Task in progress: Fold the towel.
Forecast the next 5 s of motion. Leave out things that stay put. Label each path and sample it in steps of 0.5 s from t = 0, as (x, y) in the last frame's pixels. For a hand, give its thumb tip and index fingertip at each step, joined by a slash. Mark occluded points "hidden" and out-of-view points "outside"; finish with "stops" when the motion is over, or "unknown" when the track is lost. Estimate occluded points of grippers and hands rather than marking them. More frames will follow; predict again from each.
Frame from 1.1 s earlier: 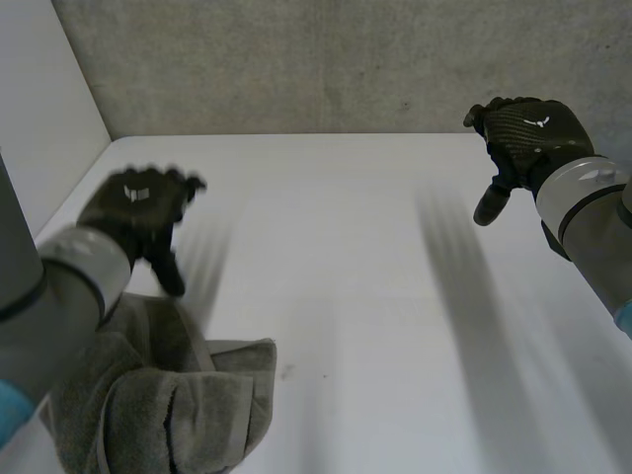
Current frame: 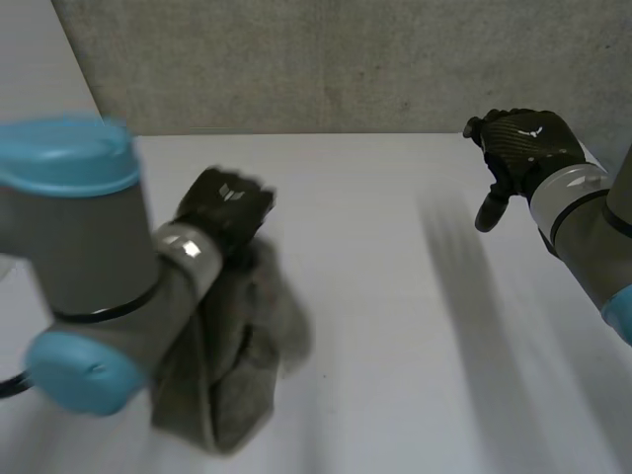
gray towel: (218, 350) (292, 324) (288, 323) (285, 322) (285, 313) (285, 281) (285, 249) (290, 232) (305, 240) (351, 116) (323, 220)
left robot hand: (250, 265)/(269, 205) (380, 308)/(413, 235) (305, 396)/(330, 320) (246, 453)/(266, 380) (244, 386)/(262, 334) (202, 326)/(219, 277) (160, 266)/(177, 219) (151, 222)/(166, 182) (190, 200)/(204, 177) (205, 164)/(228, 130) (224, 318)/(266, 240)
right robot hand: (482, 227)/(466, 134) (504, 208)/(493, 115) (475, 297)/(450, 222) (452, 360)/(418, 307) (457, 320)/(434, 288) (475, 256)/(456, 229) (494, 192)/(478, 169) (499, 143)/(486, 121) (485, 115)/(474, 90) (496, 128)/(481, 96) (543, 239)/(535, 218)

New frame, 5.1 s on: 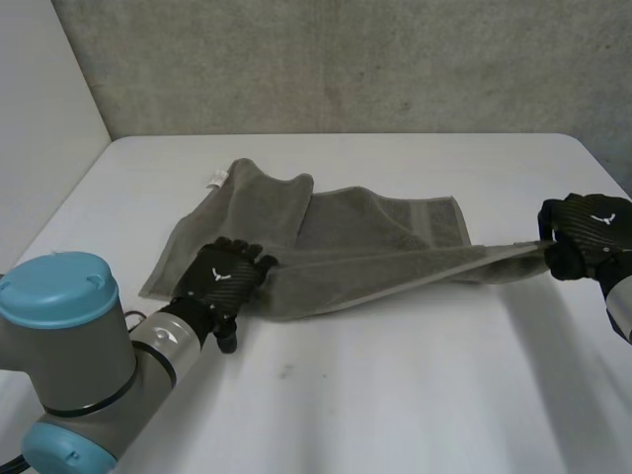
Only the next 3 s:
gray towel: (317, 241) (319, 248) (320, 252) stops
left robot hand: (228, 349)/(274, 262) (177, 322)/(207, 248) (146, 305)/(167, 241) (150, 306)/(172, 244) (159, 300)/(182, 242) (168, 285)/(186, 248) (172, 275)/(184, 256)
right robot hand: (552, 261)/(546, 242) (552, 267)/(546, 249) (552, 273)/(545, 254) (549, 277)/(542, 259) (547, 280)/(541, 262) stops

